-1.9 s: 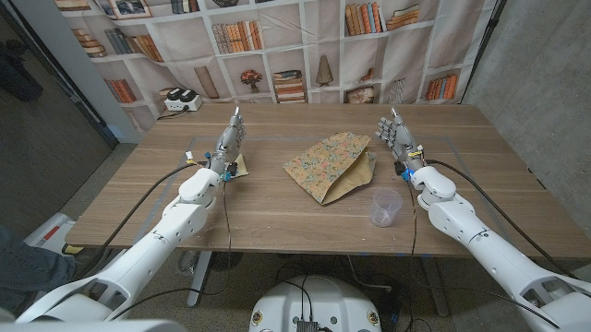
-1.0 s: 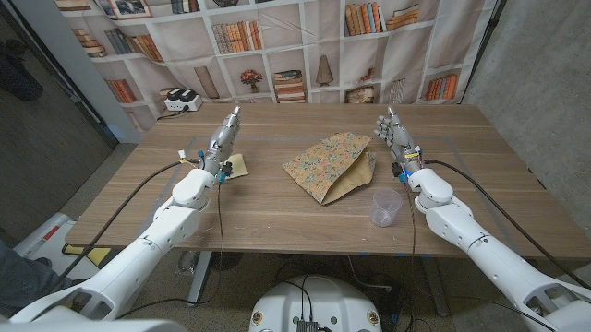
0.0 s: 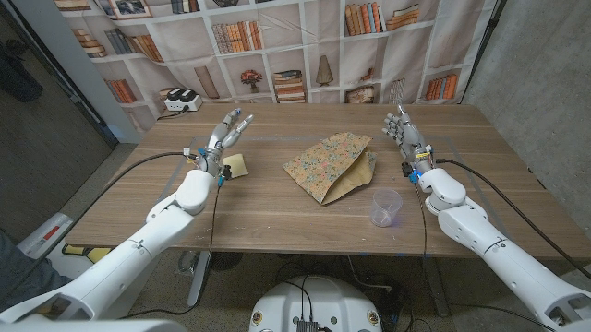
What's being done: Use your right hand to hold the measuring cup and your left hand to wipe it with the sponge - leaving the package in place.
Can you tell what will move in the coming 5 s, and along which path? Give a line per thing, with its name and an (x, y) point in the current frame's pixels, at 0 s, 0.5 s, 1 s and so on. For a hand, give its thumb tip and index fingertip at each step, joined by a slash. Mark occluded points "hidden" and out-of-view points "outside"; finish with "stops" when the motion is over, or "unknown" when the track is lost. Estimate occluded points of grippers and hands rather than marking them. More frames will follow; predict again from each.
left robot hand: (253, 115)/(240, 109) (248, 120)/(233, 110) (245, 126)/(228, 113) (244, 132)/(227, 118) (242, 137)/(228, 124) (240, 141)/(228, 129) (236, 146)/(227, 134) (235, 153)/(228, 139) (237, 163)/(230, 145) (239, 168)/(232, 150) (239, 170)/(233, 154)

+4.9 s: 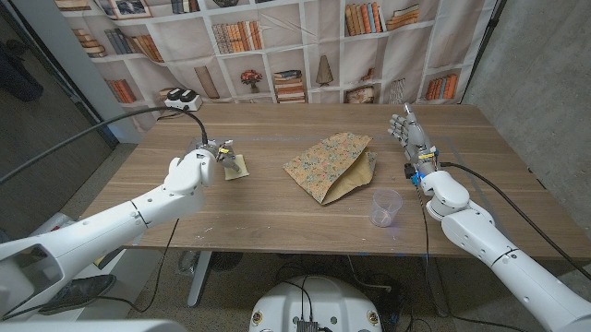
pale yellow sponge: (235, 167) (235, 167) (235, 167) (236, 167) (238, 162) (243, 153) (253, 142) (267, 133) (280, 126) (297, 119) (313, 112)
left robot hand: (239, 170)/(233, 153) (239, 169)/(235, 156) (238, 169)/(238, 158) (240, 168)/(239, 158) (242, 161)/(240, 152) (246, 151)/(243, 143) (256, 142)/(252, 134) (269, 134)/(263, 125) (283, 126)/(277, 117) (300, 119)/(293, 110) (316, 112)/(309, 103)
right robot hand: (405, 103)/(392, 115) (405, 103)/(392, 115) (406, 103)/(393, 115) (408, 104)/(395, 115) (413, 105)/(399, 116) (421, 106)/(405, 116) (435, 110)/(416, 119) (451, 118)/(429, 126) (461, 132)/(439, 136) (455, 150)/(440, 147) (448, 169)/(440, 157)

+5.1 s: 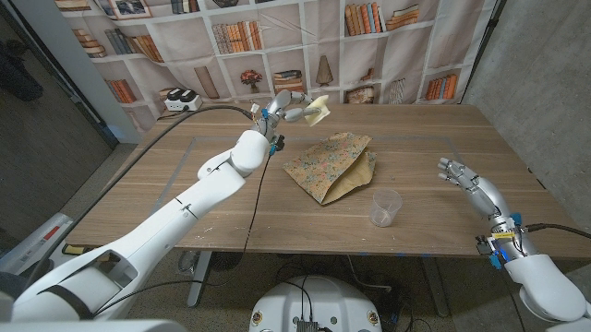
right robot hand: (447, 172)/(440, 160) (434, 182)/(434, 168) (417, 194)/(422, 176) (398, 207)/(409, 180) (388, 215)/(403, 183) (381, 218)/(399, 184) (378, 216)/(398, 185) (376, 213)/(396, 187) (375, 211)/(392, 189) (375, 207)/(390, 186) (375, 203)/(388, 184)

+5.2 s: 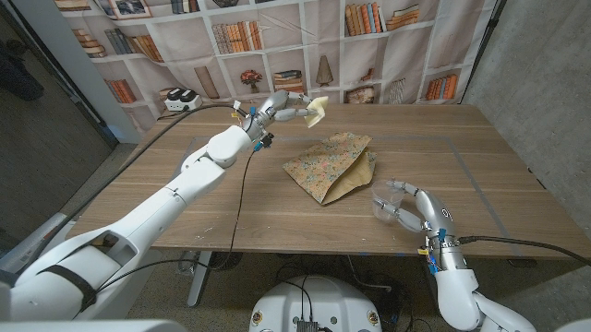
pale yellow sponge: (316, 112) (319, 111) (337, 115) (356, 123) (362, 126) (368, 129) (372, 131) (373, 133) stops
clear plastic measuring cup: (387, 199) (392, 184) (392, 166) (392, 157) (391, 149) (390, 141) (389, 137) (389, 137) (389, 135) stops
left robot hand: (317, 113)/(311, 101) (320, 112)/(314, 101) (337, 116)/(331, 105) (356, 124)/(351, 112) (360, 126)/(357, 114) (365, 129)/(364, 117) (369, 131)/(368, 119) (369, 132)/(370, 121) stops
right robot hand: (375, 201)/(388, 183) (382, 184)/(396, 169) (383, 164)/(396, 150) (384, 154)/(396, 140) (382, 145)/(394, 131) (380, 136)/(391, 122) (378, 130)/(389, 117) (377, 129)/(388, 118) (377, 127)/(389, 114) (377, 124)/(389, 110) (377, 124)/(391, 109)

